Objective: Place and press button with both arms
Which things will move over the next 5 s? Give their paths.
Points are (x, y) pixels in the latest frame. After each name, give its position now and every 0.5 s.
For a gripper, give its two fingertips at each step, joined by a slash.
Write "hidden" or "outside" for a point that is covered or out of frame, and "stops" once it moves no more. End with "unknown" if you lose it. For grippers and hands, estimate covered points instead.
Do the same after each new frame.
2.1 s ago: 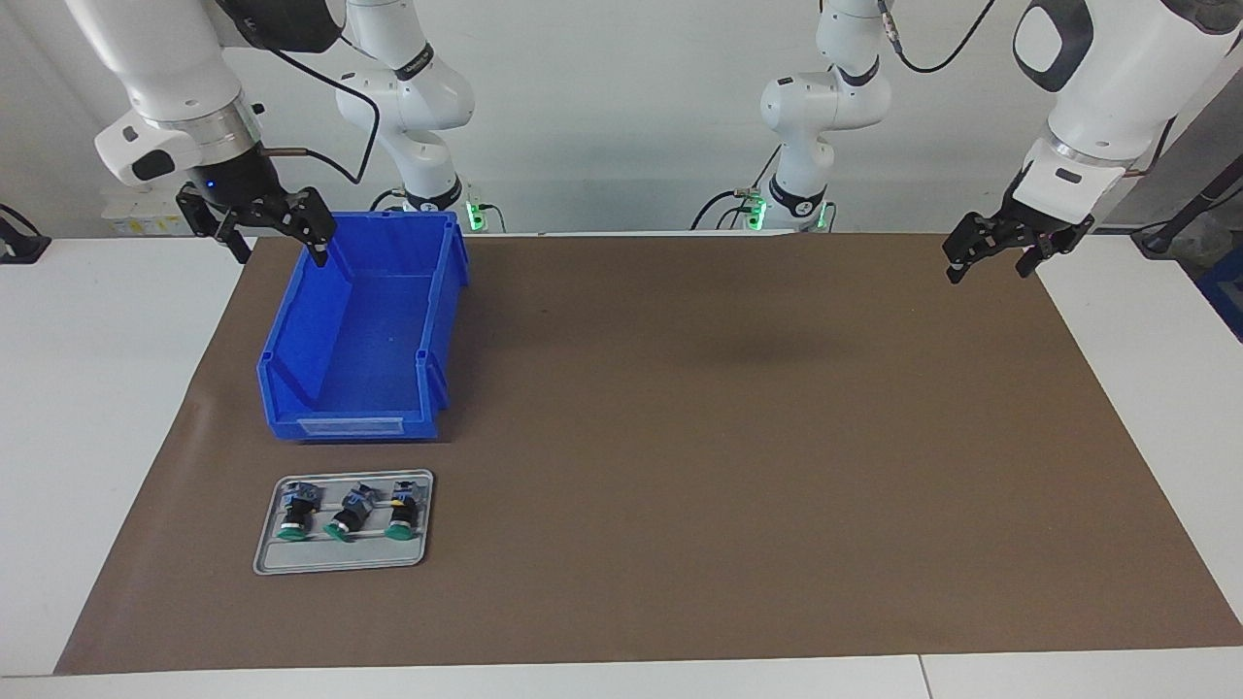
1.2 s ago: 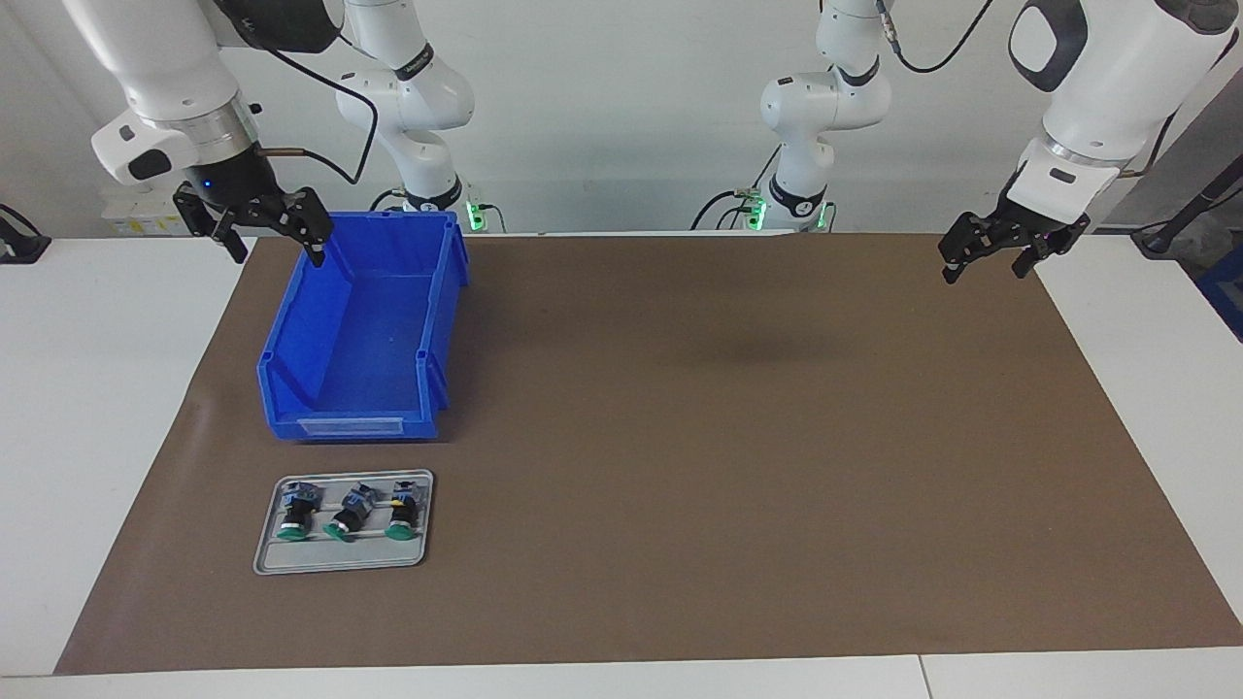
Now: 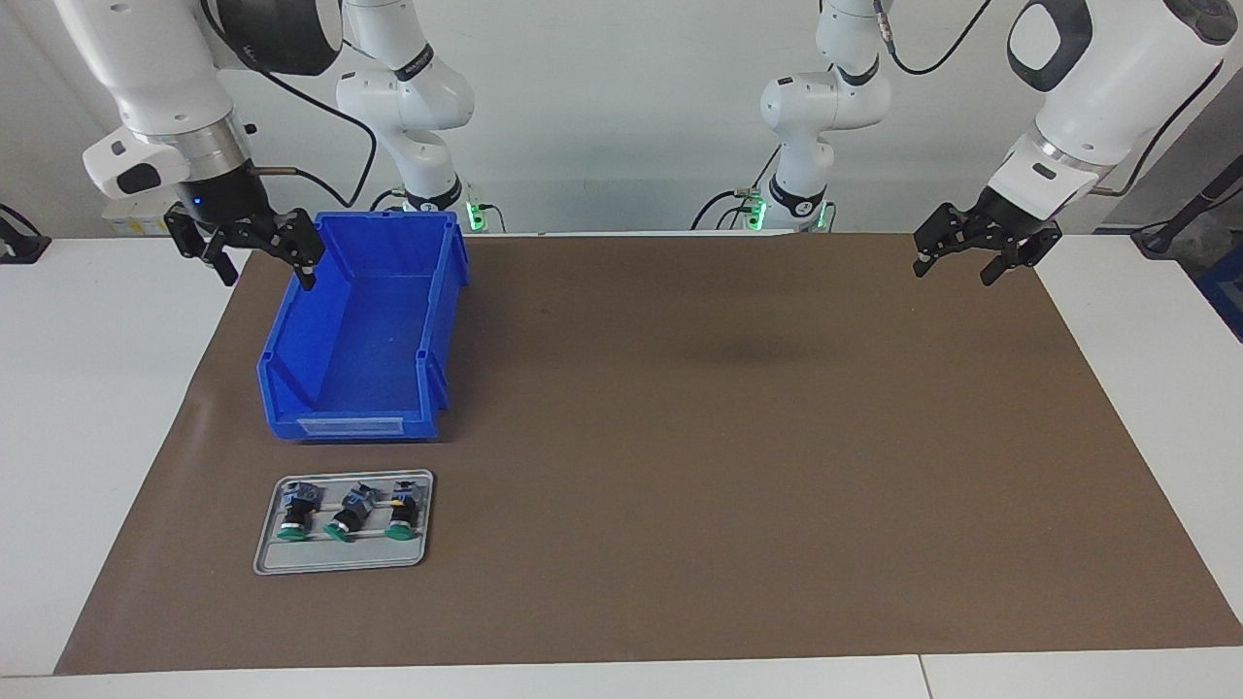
green push button: (350, 513) (350, 513) (350, 513) (350, 513) (350, 513) (340, 510) (326, 507) (354, 453) (537, 403) (663, 379) (707, 384)
robot's right gripper: (234, 281)/(307, 286) (252, 394)/(316, 406) (302, 473)/(354, 492) (317, 493)/(364, 516) (326, 495)/(370, 519) (342, 504)/(366, 517) (327, 499)/(343, 508) (356, 441)/(367, 456) (558, 386)/(563, 404) (679, 367)/(683, 382) (710, 380)/(715, 394)

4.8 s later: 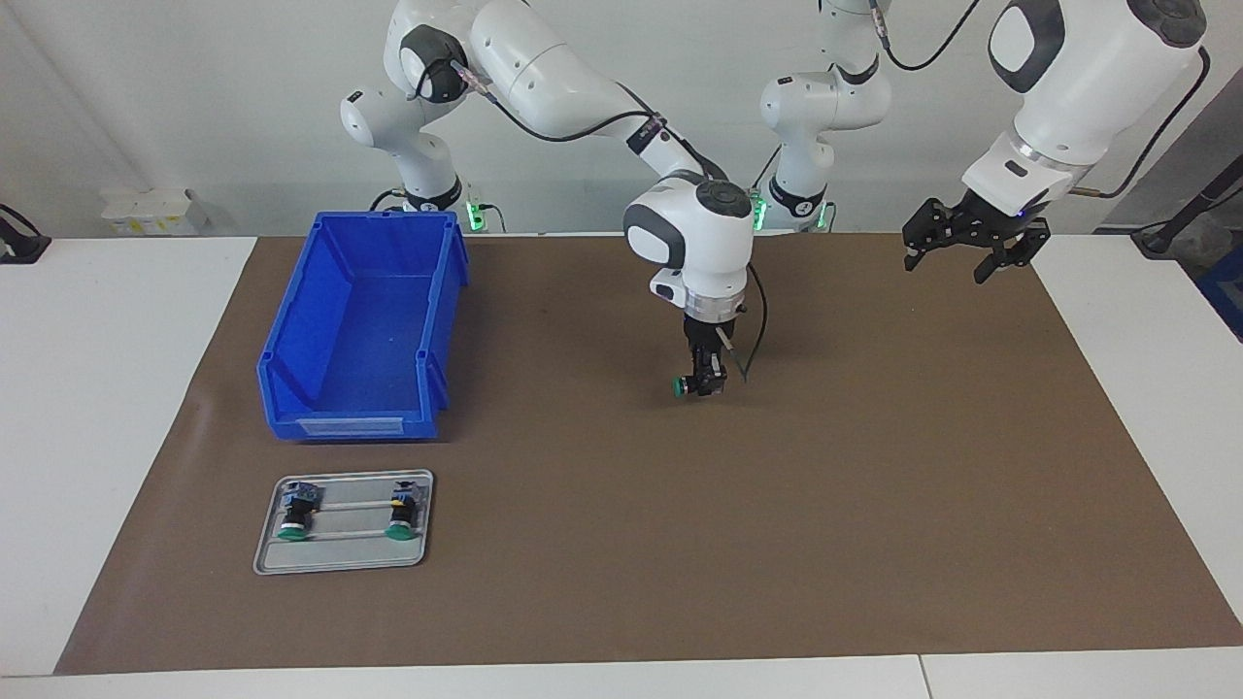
robot's left gripper: (914, 264)/(979, 275) (919, 261)/(985, 279) (909, 263)/(975, 289) (879, 267)/(934, 305) (861, 268)/(901, 313) (799, 287)/(828, 332) (750, 313)/(770, 355) (730, 334)/(748, 376) (701, 361)/(718, 401) (694, 360)/(709, 400) (690, 356)/(703, 393)
robot's right gripper: (700, 381)/(704, 394) (712, 380)/(716, 393) (714, 375)/(718, 388) (711, 372)/(718, 395) (674, 348)/(693, 384) (556, 358)/(591, 393) (409, 372)/(459, 398) (307, 317)/(368, 335) (240, 259)/(307, 273) (229, 251)/(297, 264) (236, 250)/(305, 263)

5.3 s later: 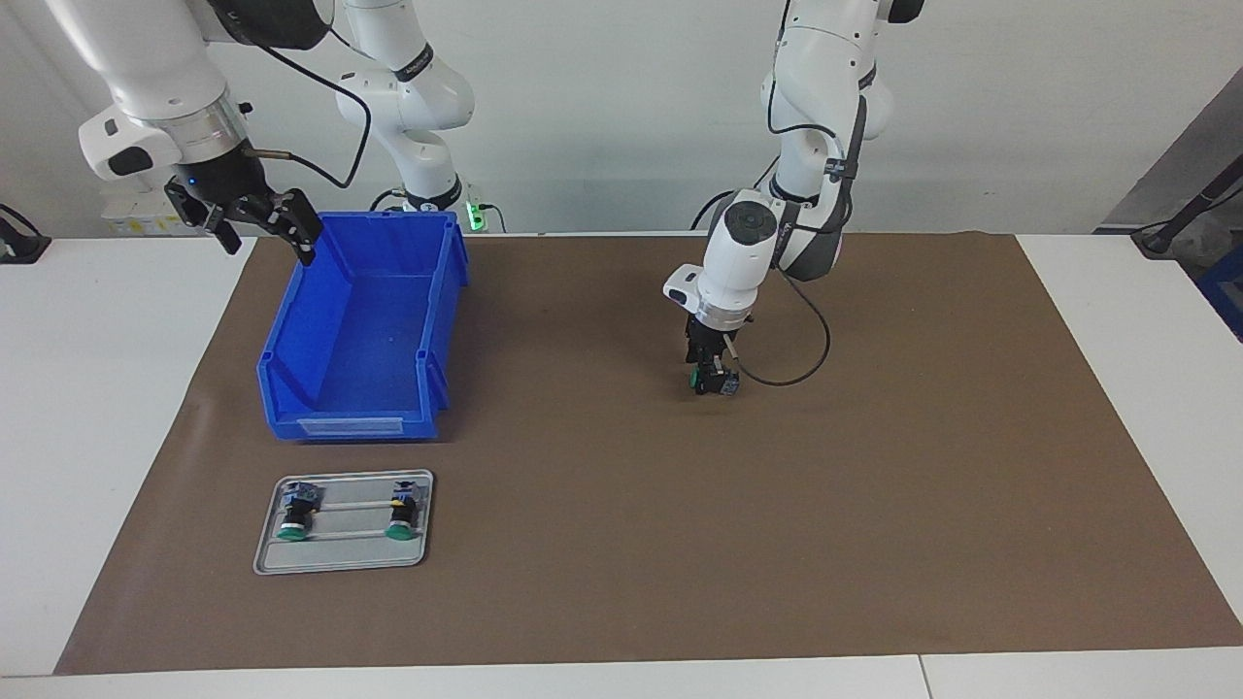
robot's left gripper: (691, 361)/(701, 391) (693, 356)/(703, 393) (696, 355)/(704, 394) (695, 361)/(701, 389) (697, 371)/(700, 387) (702, 382)/(703, 387) (702, 379)/(707, 394) (702, 378)/(708, 395) (704, 382)/(709, 398) (710, 385)/(716, 402) (715, 384)/(725, 407)

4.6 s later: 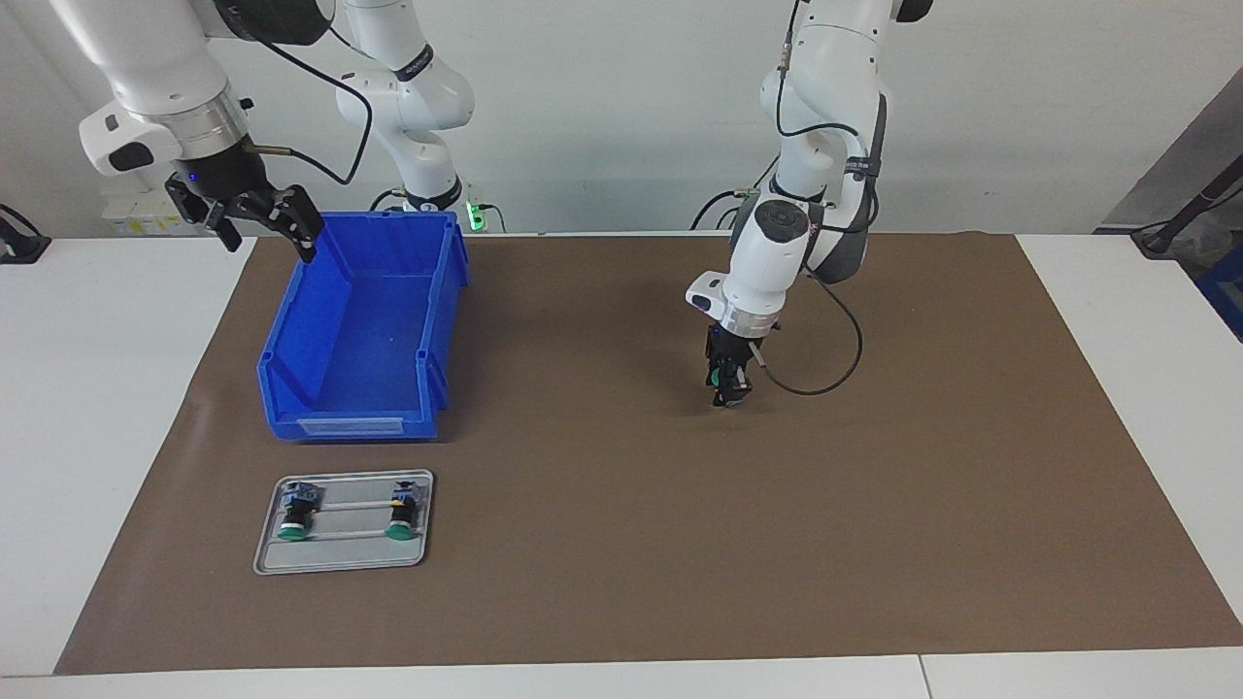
robot's left gripper: (712, 385)/(719, 403) (715, 383)/(725, 407) (714, 380)/(726, 409) (707, 357)/(729, 392) (769, 336)/(808, 365) (750, 334)/(787, 343) (754, 351)/(754, 351) (746, 367)/(746, 367) (738, 372)/(738, 372) (738, 373)/(738, 373) (761, 358)/(762, 358)

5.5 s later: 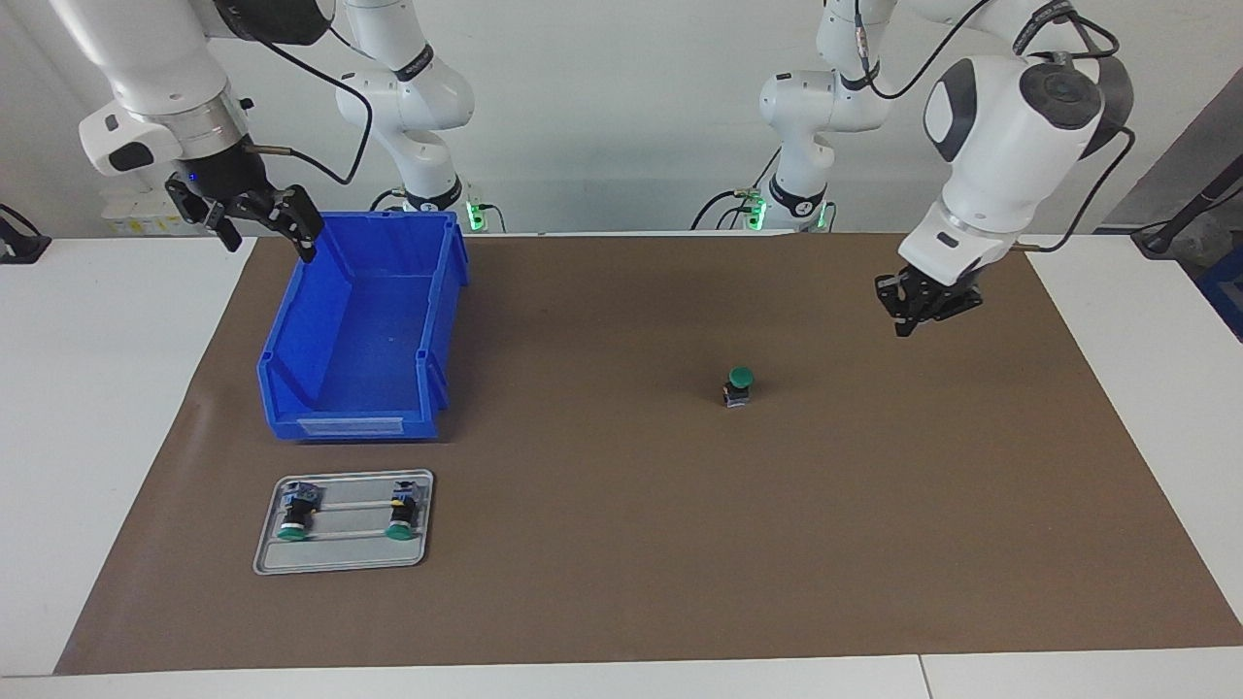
green push button: (738, 386) (738, 386) (738, 386) (738, 386) (738, 386) (738, 386) (738, 386) (736, 388) (733, 392) (716, 398) (583, 380)
robot's left gripper: (905, 329)/(905, 329) (942, 279)/(976, 280) (920, 285)/(990, 288) (907, 283)/(975, 286) (932, 284)/(999, 284) stops
robot's right gripper: (238, 245)/(307, 256) (253, 247)/(324, 255) (432, 282)/(498, 284) (616, 334)/(675, 334) (682, 360)/(737, 357) (708, 378)/(761, 373) (714, 384)/(767, 375) (715, 392)/(760, 384) (726, 395)/(746, 392) (715, 406)/(736, 403) (568, 385)/(594, 386)

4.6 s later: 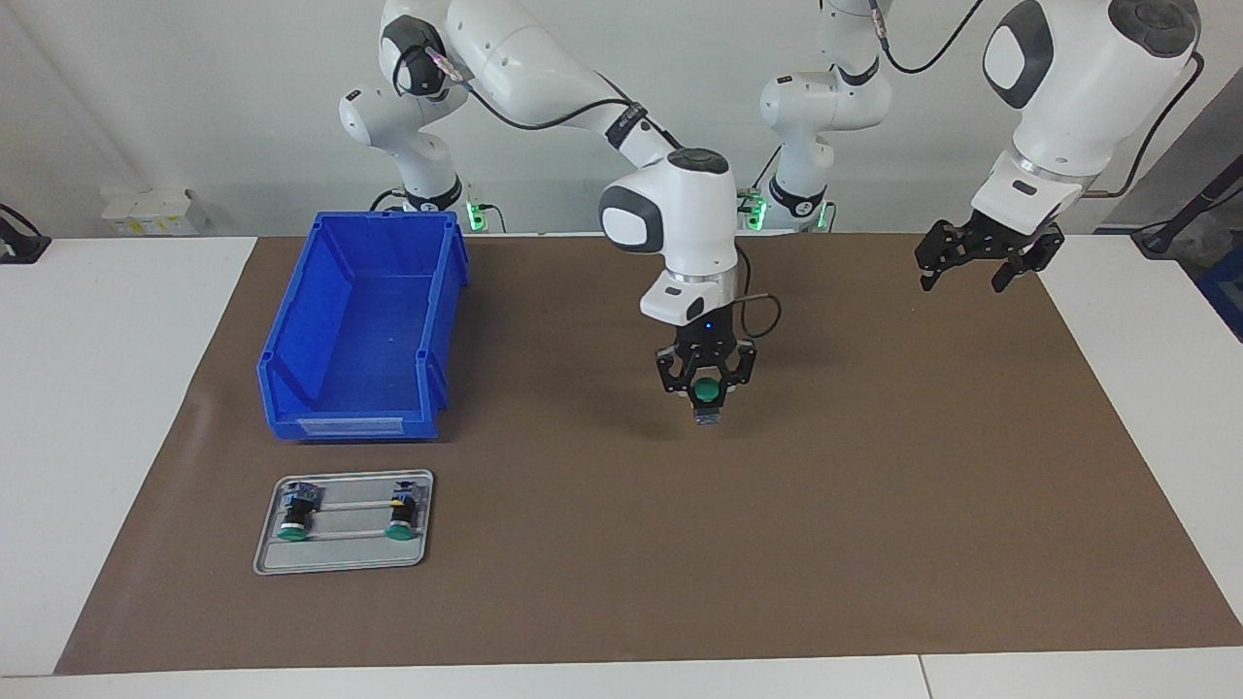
green push button: (707, 400) (545, 374) (365, 358) (359, 361) (363, 365) (370, 370) stops
robot's right gripper: (697, 409)/(720, 406) (522, 380)/(548, 381) (348, 363)/(373, 362) (326, 356)/(349, 355) (350, 368)/(370, 368) (347, 373)/(381, 372) (314, 360)/(371, 358) (249, 294)/(315, 292) (192, 247)/(268, 251) (203, 250)/(277, 257) (234, 248)/(304, 253)

